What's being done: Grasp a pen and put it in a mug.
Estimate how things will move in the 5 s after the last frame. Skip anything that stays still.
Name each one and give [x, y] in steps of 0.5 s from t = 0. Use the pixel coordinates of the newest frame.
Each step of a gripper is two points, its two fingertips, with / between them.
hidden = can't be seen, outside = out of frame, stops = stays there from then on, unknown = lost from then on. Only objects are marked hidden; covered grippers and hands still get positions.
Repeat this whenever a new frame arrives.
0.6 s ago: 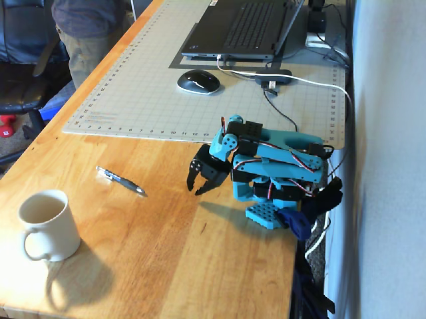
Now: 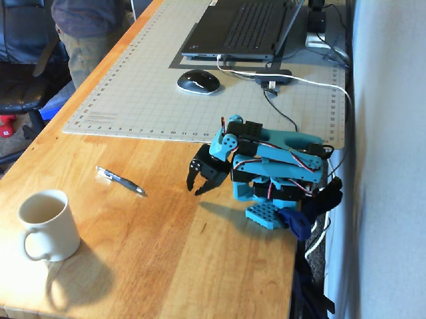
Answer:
blue and gray pen: [121, 181] [121, 181] [121, 181] [121, 181] [121, 181] [121, 181] [121, 181] [115, 175] [105, 166] [86, 135] [87, 126]
black robot gripper: [190, 191]/[196, 194] [172, 181]/[175, 187] [155, 172]/[154, 181] [137, 162]/[132, 174] [114, 163]/[108, 180] [116, 162]/[109, 178] [118, 174]/[113, 186] [111, 173]/[108, 179] [102, 164]/[100, 168] [88, 133]/[87, 139] [90, 122]/[91, 130]

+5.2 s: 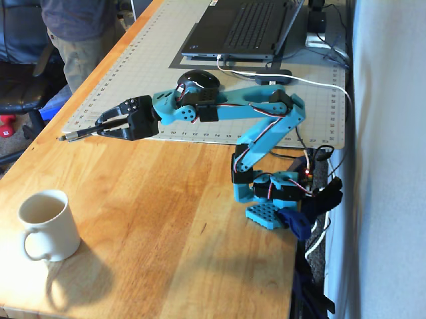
blue and gray pen: [94, 130] [99, 118] [92, 131] [67, 151] [56, 175] [58, 205] [59, 217] stops
black robot gripper: [95, 124]/[97, 133] [96, 118]/[99, 121] [88, 134]/[92, 133] [64, 157]/[67, 155] [51, 173]/[54, 168] [50, 190]/[54, 179] [46, 187]/[53, 181] [42, 120]/[55, 134] [87, 121]/[100, 138] [142, 150]/[151, 158] [176, 173]/[183, 177]

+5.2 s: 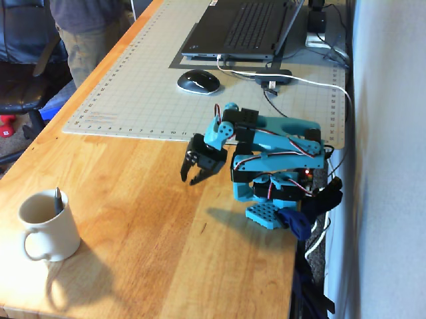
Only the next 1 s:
black robot gripper: [184, 181]/[190, 184] [188, 191]/[194, 193] [186, 190]/[193, 193]

